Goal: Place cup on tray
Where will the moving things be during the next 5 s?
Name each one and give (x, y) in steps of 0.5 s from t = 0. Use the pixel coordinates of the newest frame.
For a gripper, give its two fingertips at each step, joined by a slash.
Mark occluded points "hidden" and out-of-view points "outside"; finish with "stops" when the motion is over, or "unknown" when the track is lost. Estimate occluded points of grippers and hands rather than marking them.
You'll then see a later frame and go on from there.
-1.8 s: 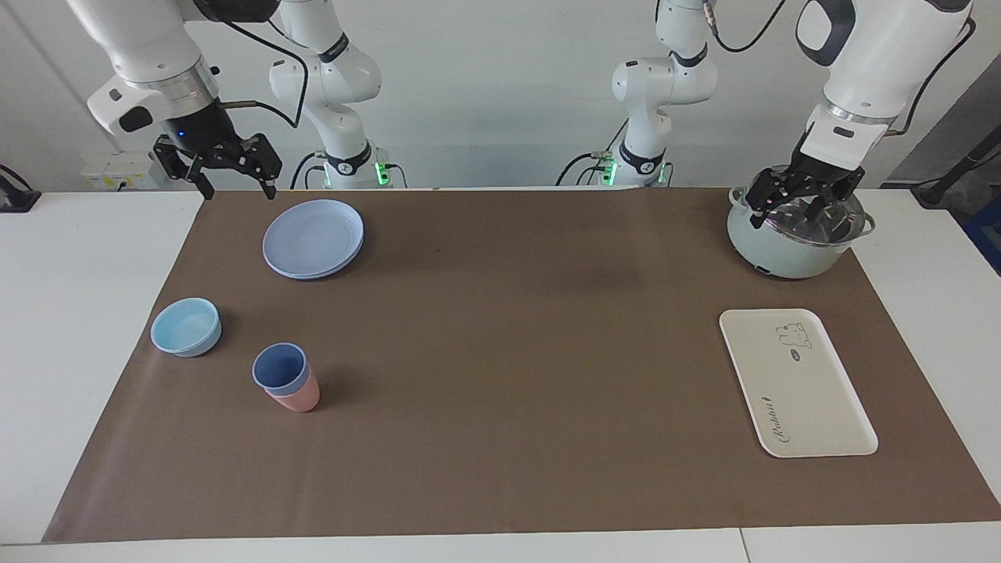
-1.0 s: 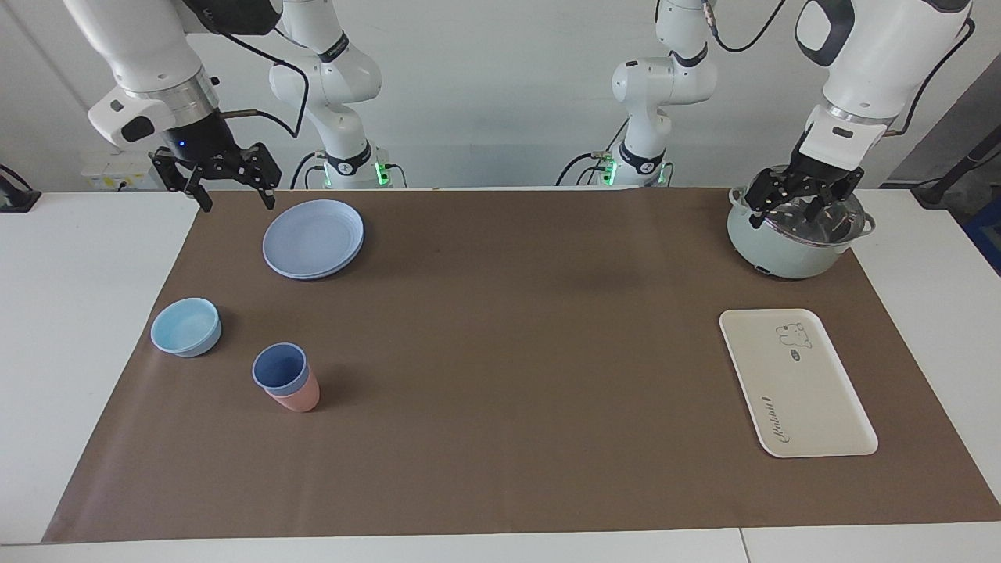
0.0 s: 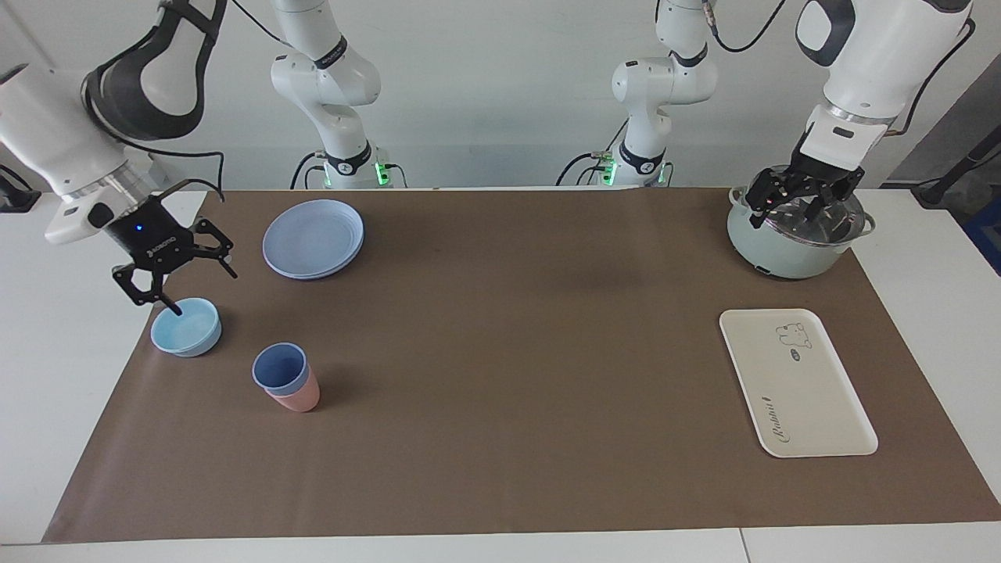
blue cup: (286, 375) (286, 375) (286, 375) (288, 377) (290, 377) (291, 375) (289, 376) (294, 376) (316, 365) (363, 352) (409, 337)
pink cup: (292, 385) (292, 385) (292, 385) (294, 386) (296, 386) (298, 384) (295, 387) (301, 386) (319, 370) (360, 352) (403, 337)
robot's left gripper: (757, 224)/(808, 218) (757, 224)/(808, 218) (757, 224)/(808, 218) (757, 224)/(808, 218) (756, 224)/(807, 218) (757, 225)/(808, 219) (757, 226)/(809, 220) (728, 229)/(770, 230) (640, 264)/(668, 271) (537, 309)/(560, 312) (477, 325)/(499, 325)
robot's right gripper: (182, 312)/(233, 279) (203, 362)/(245, 323) (233, 393)/(269, 353) (252, 401)/(287, 361) (270, 402)/(303, 362) (287, 404)/(321, 365) (291, 407)/(321, 373) (281, 413)/(318, 380) (311, 395)/(352, 365) (343, 377)/(386, 351) (381, 357)/(422, 338)

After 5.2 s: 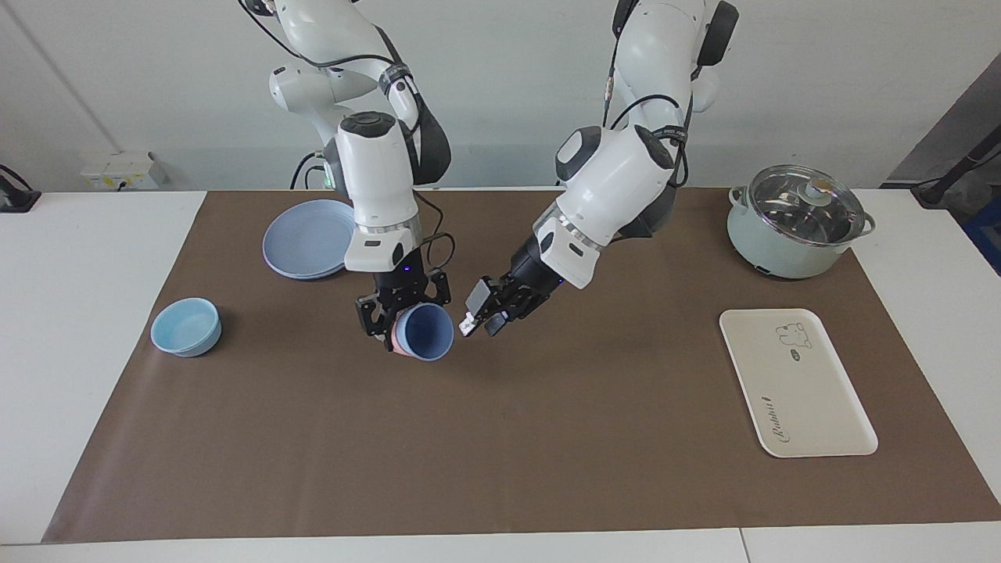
blue cup: (422, 332) (436, 321) (438, 319) (438, 318) (471, 336) (576, 374) (704, 387) (797, 380) (829, 366) (830, 361) (821, 363)
pink cup: (415, 332) (427, 323) (428, 321) (425, 321) (425, 322) (403, 330) (345, 351) (301, 370) (291, 383) (286, 387) (294, 385)
robot's left gripper: (465, 331)/(488, 330) (449, 326)/(473, 324) (451, 314)/(460, 313) (457, 317)/(460, 317) (490, 334)/(493, 334) (604, 374)/(606, 374) (746, 387)/(749, 385) (828, 374)/(831, 372) (862, 358)/(864, 357) (854, 358)/(856, 358) (844, 363)/(847, 363)
robot's right gripper: (391, 350)/(432, 332) (406, 339)/(446, 322) (405, 339)/(445, 322) (403, 339)/(443, 322) (401, 340)/(441, 323) (376, 346)/(420, 331) (329, 370)/(376, 347) (283, 398)/(327, 369) (278, 409)/(319, 380) (269, 413)/(306, 382) (288, 407)/(322, 378)

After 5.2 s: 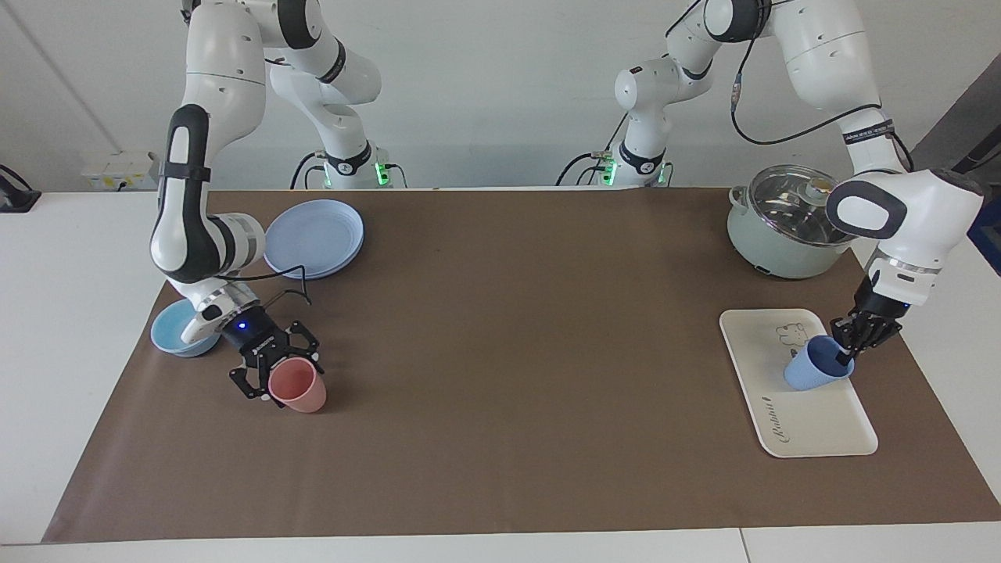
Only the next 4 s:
robot's left gripper: (844, 363)/(847, 363) (839, 364)/(868, 364) (811, 353)/(859, 352) (759, 309)/(811, 308) (765, 219)/(821, 219) (754, 216)/(809, 216) (762, 218)/(817, 217) stops
robot's right gripper: (287, 407)/(323, 377) (280, 405)/(321, 371) (272, 392)/(318, 358) (270, 374)/(321, 342) (249, 343)/(306, 317) (225, 264)/(282, 262) (197, 198)/(255, 201) (203, 201)/(261, 204) (205, 201)/(263, 203)

